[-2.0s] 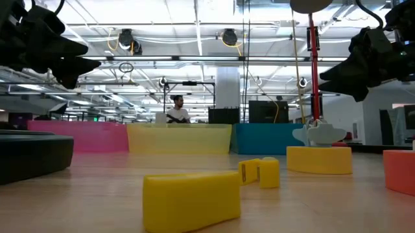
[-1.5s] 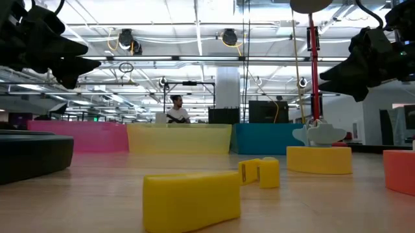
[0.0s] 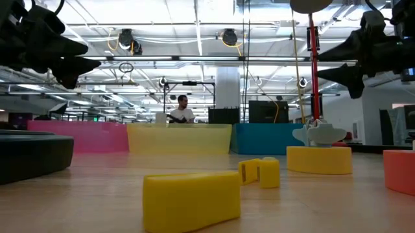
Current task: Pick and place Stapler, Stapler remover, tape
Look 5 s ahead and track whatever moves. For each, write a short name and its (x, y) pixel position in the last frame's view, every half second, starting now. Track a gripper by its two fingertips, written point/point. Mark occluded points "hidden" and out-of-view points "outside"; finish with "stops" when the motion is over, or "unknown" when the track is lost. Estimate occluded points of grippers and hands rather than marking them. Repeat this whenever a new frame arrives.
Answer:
robot's left gripper: (101, 65)/(90, 51) (104, 45)/(96, 23) (117, 32)/(114, 7) (153, 9)/outside (141, 39)/(161, 15) (65, 82)/(99, 78) (55, 87)/(93, 85) (34, 85)/(91, 83) (15, 98)/(101, 97) outside/(73, 135) outside/(14, 187)

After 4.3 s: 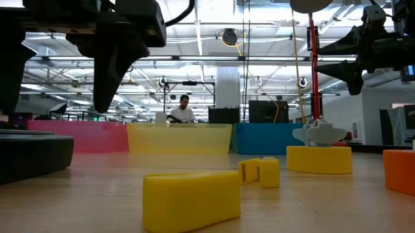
black stapler: (31, 156) (31, 156) (31, 156) (40, 154) (190, 49) hidden hidden hidden (266, 1) (260, 5) (258, 10)
robot's left gripper: outside/(91, 118) outside/(43, 163) outside outside/(11, 175) (191, 58)/(221, 32) outside outside outside outside outside outside
robot's right gripper: (318, 56)/(317, 71) (318, 56)/(317, 71) (318, 56)/(317, 71) (318, 57)/(317, 71) (318, 35)/(316, 51) outside/(304, 4) outside outside outside outside (259, 5)/outside

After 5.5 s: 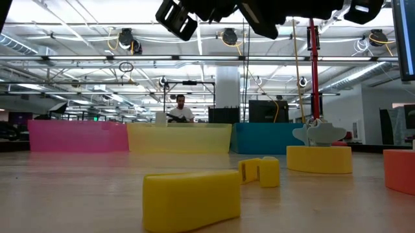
black stapler: (257, 14) (255, 22) (253, 30) (249, 56) (250, 83) (262, 99) (275, 113) (278, 121) (274, 125) (272, 127) hidden
robot's left gripper: outside (244, 15)/outside (238, 34)/outside (191, 74)/(223, 47) (136, 74)/(167, 67) (122, 93)/(154, 91) (124, 93)/(155, 91) (127, 91)/(156, 90) (129, 89)/(158, 89) stops
robot's right gripper: (260, 14)/(248, 9) (261, 21)/(249, 17) (263, 33)/(252, 28) (278, 76)/(269, 70) (264, 90)/(266, 88) (270, 104)/(277, 106) (273, 129)/(281, 130) (262, 128)/(271, 131) (259, 134)/(268, 137) (252, 138)/(264, 143) (245, 130)/(258, 137)

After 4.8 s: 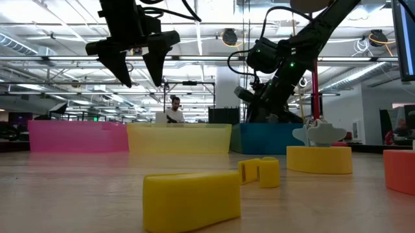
robot's left gripper: (130, 88)/(158, 88) (130, 88)/(158, 88) (141, 87)/(170, 83) (152, 86)/(182, 77) (149, 89)/(181, 78) (148, 89)/(180, 76) (163, 83)/(194, 66) (166, 80)/(197, 61) (166, 78)/(197, 58) stops
robot's right gripper: (246, 134)/(259, 140) (246, 104)/(256, 111) (333, 72)/(343, 83) outside outside outside outside outside outside outside outside

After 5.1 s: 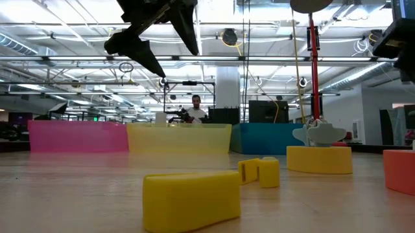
white stapler: hidden hidden hidden hidden (401, 120) (343, 88) (285, 58) (265, 68) (254, 93) (261, 112) (262, 115)
robot's left gripper: (166, 78)/(198, 57) (166, 78)/(198, 57) (166, 78)/(198, 57) (166, 78)/(198, 57) (167, 77)/(198, 57) (170, 75)/(197, 57) (203, 70)/(222, 47) (184, 64)/(189, 35) (148, 60)/(141, 29) (135, 65)/(122, 33) (134, 61)/(118, 27)
robot's right gripper: outside outside outside outside outside (363, 116)/(342, 113) (294, 58)/(288, 69) (257, 45)/(260, 59) (247, 88)/(253, 99) (255, 110)/(262, 119) (257, 114)/(265, 123)

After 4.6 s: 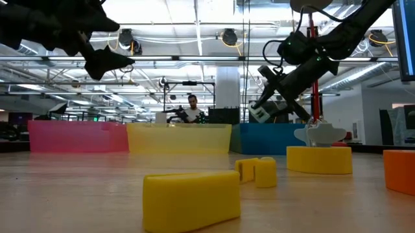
white stapler: (261, 113) (263, 115) (259, 111) (253, 108) (257, 121) (261, 124) (265, 127) hidden hidden hidden hidden
robot's left gripper: (135, 61)/(121, 28) (134, 61)/(118, 27) (134, 60)/(117, 26) (134, 59)/(115, 25) (133, 59)/(113, 24) (132, 59)/(110, 23) stops
robot's right gripper: (256, 112)/(264, 120) (258, 114)/(266, 123) (257, 114)/(266, 123) (248, 106)/(257, 115) (253, 118)/(263, 126) (264, 117)/(275, 121) (269, 133)/(280, 135) (267, 141)/(278, 144) (262, 139)/(277, 144) (258, 115)/(270, 121) (261, 74)/(266, 80)

